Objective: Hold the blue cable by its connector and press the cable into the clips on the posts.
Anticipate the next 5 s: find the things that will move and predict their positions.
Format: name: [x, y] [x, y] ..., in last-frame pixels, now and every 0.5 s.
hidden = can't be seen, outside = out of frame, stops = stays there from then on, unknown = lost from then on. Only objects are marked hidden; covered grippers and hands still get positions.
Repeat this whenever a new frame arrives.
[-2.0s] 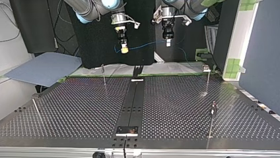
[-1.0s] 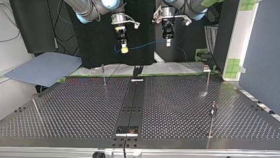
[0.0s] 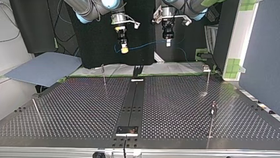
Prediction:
blue cable: [156, 42] [156, 41] [157, 40] [158, 39] [159, 39] [157, 39] [157, 45] [160, 55] [164, 68] [173, 79] [186, 86]
robot's left gripper: [168, 46] [168, 45] [168, 42] [168, 42] [168, 42] [165, 43] [170, 47] [178, 55] [188, 69] [207, 87] [226, 97]
robot's right gripper: [125, 50] [125, 50] [125, 50] [127, 49] [133, 47] [127, 45] [130, 54] [132, 66] [128, 77] [130, 83] [137, 91]

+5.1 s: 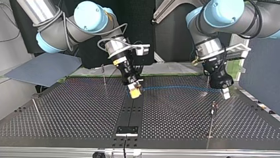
blue cable: [189, 87] [194, 90] [198, 92] [199, 95] [198, 98] [198, 101] [196, 105] [197, 109] [197, 108] [198, 109] [198, 112]
robot's left gripper: [227, 97] [234, 97] [242, 100] [241, 102] [240, 109] [239, 114] [237, 121] [235, 128] [235, 127] [234, 125] [234, 119]
robot's right gripper: [137, 92] [139, 94] [141, 96] [136, 99] [135, 102] [134, 103] [128, 106] [127, 113] [132, 113] [132, 123] [132, 124]

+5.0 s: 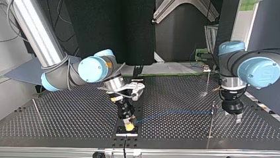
robot's left gripper: [234, 119] [223, 100] [224, 92] [217, 89] [216, 95] [215, 95] [217, 93] [218, 92] [211, 98] [191, 108] [193, 105]

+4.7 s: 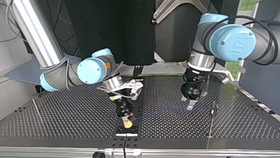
blue cable: [196, 109] [196, 110] [196, 110] [196, 111] [195, 111] [193, 106] [189, 96] [186, 85] [186, 85] stops
robot's left gripper: [188, 104] [194, 106] [197, 115] [197, 118] [199, 118] [194, 113] [179, 98] [166, 80] [155, 72] [152, 70] [153, 68]
robot's right gripper: [130, 121] [130, 121] [130, 121] [130, 121] [130, 120] [130, 116] [127, 107] [123, 99] [120, 93] [118, 80] [114, 72]

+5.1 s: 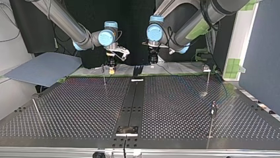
blue cable: [184, 84] [180, 81] [177, 79] [174, 79] [171, 78] [169, 76] [168, 76] stops
robot's left gripper: [153, 67] [152, 63] [145, 61] [134, 57] [131, 58] [130, 59] [127, 57] [123, 64] [122, 70] stops
robot's right gripper: [113, 70] [105, 63] [96, 57] [91, 49] [86, 51] [83, 58] [76, 61] [80, 64] [79, 66] [78, 67] [72, 68]

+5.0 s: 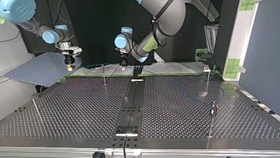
blue cable: [168, 79] [168, 79] [167, 77] [167, 77] [167, 78] [166, 80] [166, 82] [166, 82] [166, 89] [166, 87] [166, 84]
robot's left gripper: [124, 70] [123, 67] [121, 66] [120, 69] [119, 72] [120, 75] [120, 76] [119, 77] [123, 82] [124, 83] [119, 78]
robot's right gripper: [72, 68] [72, 68] [71, 69] [69, 70] [70, 71] [67, 73] [69, 74] [70, 75] [66, 78] stops

